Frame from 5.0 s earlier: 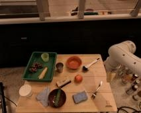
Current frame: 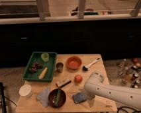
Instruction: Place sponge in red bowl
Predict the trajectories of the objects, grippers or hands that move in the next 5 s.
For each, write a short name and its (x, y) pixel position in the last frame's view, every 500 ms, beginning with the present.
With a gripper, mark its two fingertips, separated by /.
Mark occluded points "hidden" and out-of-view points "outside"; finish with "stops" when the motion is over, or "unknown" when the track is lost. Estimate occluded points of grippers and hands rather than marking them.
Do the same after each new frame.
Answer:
blue sponge: (80, 97) (80, 97) (80, 97) (80, 97) (80, 97) (80, 97) (80, 98) (80, 97) (80, 94) (81, 89) (82, 84)
robot's right gripper: (91, 106)/(80, 91) (90, 107)/(80, 92) (90, 108)/(79, 93) (89, 108)/(79, 93) (87, 106)/(77, 92) (85, 104)/(77, 93) (82, 99)/(82, 97) (82, 97)/(82, 96) (82, 94)/(81, 93) (83, 89)/(82, 88) (85, 84)/(84, 83)

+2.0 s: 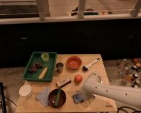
blue sponge: (80, 97) (80, 97) (80, 98) (80, 97) (80, 94) (81, 89) (82, 84) (81, 82) (80, 80) (79, 77) (78, 75)
robot's right gripper: (87, 106)/(77, 92) (85, 104)/(77, 93) (82, 99)/(82, 97) (82, 97)/(82, 96) (82, 94)/(81, 93) (83, 89)/(82, 88) (85, 84)/(84, 83) (84, 81)/(84, 80) (80, 78)/(80, 77) (78, 74)/(78, 73) (77, 71)/(76, 71)

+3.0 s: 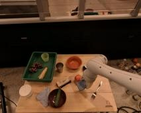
blue sponge: (82, 84) (81, 82) (80, 80) (79, 77) (78, 75) (78, 73) (77, 71) (76, 68) (75, 66) (74, 64) (73, 62)
robot's right gripper: (85, 84)/(84, 83) (84, 81)/(84, 80) (80, 78)/(80, 77) (78, 74)/(78, 73) (77, 71)/(76, 71) (76, 68)/(75, 68) (74, 66)/(74, 65) (75, 64)/(74, 64) (75, 64)/(74, 63) (75, 63)/(74, 62) (74, 62)/(74, 62)

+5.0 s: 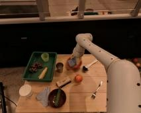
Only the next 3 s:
robot's right gripper: (74, 62)/(74, 62) (74, 62)/(74, 61) (74, 61)/(74, 61) (75, 61)/(74, 60) (75, 60)/(74, 60) (76, 62)/(73, 59) (79, 64)/(71, 56)

